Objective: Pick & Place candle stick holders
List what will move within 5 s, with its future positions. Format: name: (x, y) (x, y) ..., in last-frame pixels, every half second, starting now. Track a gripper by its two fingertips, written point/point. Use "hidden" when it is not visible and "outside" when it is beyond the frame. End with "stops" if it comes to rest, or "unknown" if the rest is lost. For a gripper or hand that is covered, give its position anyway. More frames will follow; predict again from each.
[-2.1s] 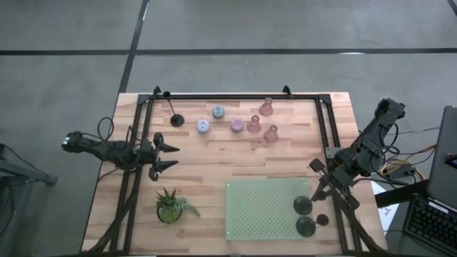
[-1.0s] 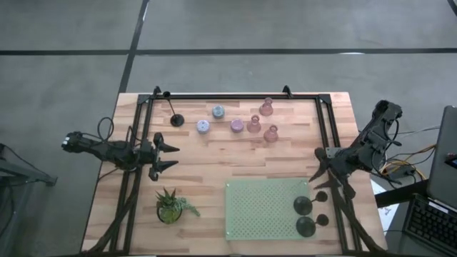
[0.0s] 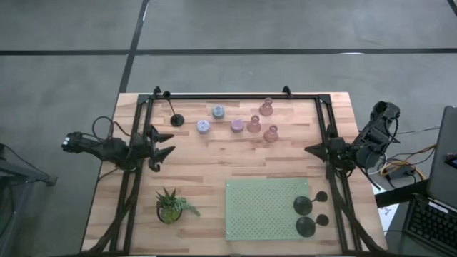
black metal candlestick holder: (174, 111) (174, 111) (174, 111) (174, 111) (174, 111) (174, 111) (174, 111) (181, 112) (195, 113) (215, 128) (257, 149)
robot's left gripper: (174, 136)/(175, 147) (162, 118)/(165, 123) (168, 122)/(175, 126) (165, 114)/(175, 118) (166, 108)/(177, 110) (169, 103)/(176, 105) (171, 102)/(173, 103) (178, 104)/(178, 104) (192, 104)/(192, 104) (213, 119)/(213, 120) (258, 142)/(258, 142)

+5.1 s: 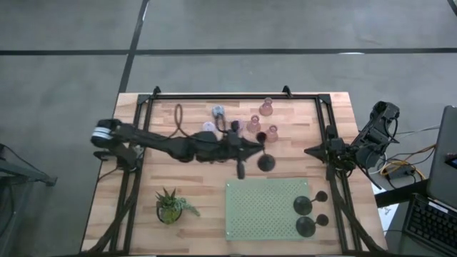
black metal candlestick holder: (265, 153) (274, 170) (282, 183) (283, 182) (285, 182) stops
robot's left gripper: (266, 145)/(266, 146) (287, 168)/(287, 169) (286, 178)/(286, 179) (288, 175)/(288, 176) (289, 176)/(289, 177) (289, 173)/(288, 180) (273, 166)/(273, 176) (229, 156)/(229, 161) (199, 150)/(199, 150) (186, 151)/(186, 151) (180, 149)/(180, 149)
robot's right gripper: (304, 152)/(304, 152) (304, 154)/(304, 154) (304, 153)/(304, 153) (304, 153)/(304, 153) (304, 153)/(304, 153) (304, 154)/(304, 154) (305, 168)/(305, 168) (303, 174)/(301, 168) stops

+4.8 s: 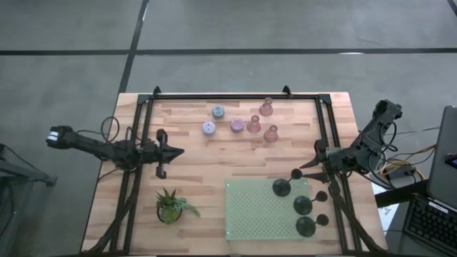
black metal candlestick holder: (287, 183) (287, 183) (287, 183) (287, 183) (287, 183) (288, 183) (290, 182) (293, 181) (297, 180) (301, 178) (304, 180)
robot's right gripper: (302, 176)/(300, 169) (301, 179)/(299, 172) (296, 180)/(294, 173) (293, 180)/(291, 174) (289, 184)/(287, 177) (288, 182)/(286, 178) (287, 180)/(287, 180) (289, 178)/(289, 178) (298, 179)/(298, 178) (302, 177)/(302, 177) (305, 179)/(305, 179)

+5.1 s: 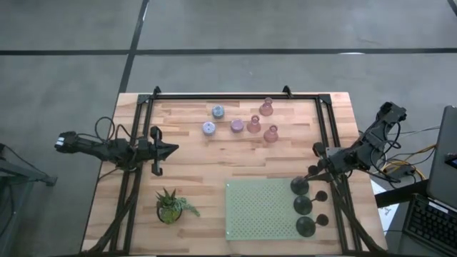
robot's right gripper: (305, 180)/(305, 179) (305, 181)/(305, 181) (307, 183)/(304, 179) (312, 178)/(308, 172) (311, 165)/(310, 162) (318, 155)/(318, 155) (316, 156)/(316, 156) (306, 162)/(306, 162) (301, 168)/(301, 168) (296, 167)/(296, 167) (291, 159)/(291, 159)

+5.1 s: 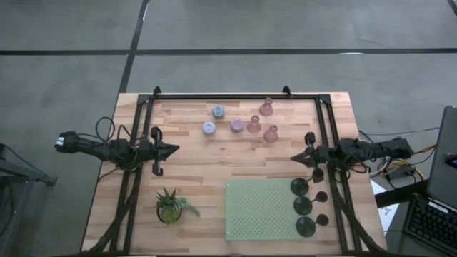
robot's left gripper: (181, 148)/(181, 149) (181, 148)/(181, 149) (181, 148)/(181, 149) (181, 148)/(181, 149) (181, 150)/(181, 150) (182, 150)/(182, 150) (166, 134)/(166, 135) (177, 136)/(177, 137) (219, 131)/(219, 131) (237, 113)/(238, 116) (250, 112)/(250, 121)

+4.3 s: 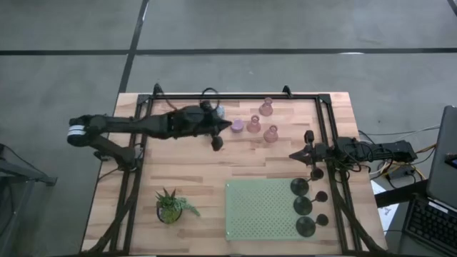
robot's left gripper: (232, 120)/(232, 120) (247, 111)/(248, 119) (254, 113)/(253, 121) (255, 118)/(254, 125) (255, 120)/(255, 129) (257, 116)/(258, 126) (256, 114)/(257, 124) (253, 117)/(254, 127) (254, 117)/(255, 127) (254, 118)/(255, 128) (254, 122)/(254, 124)

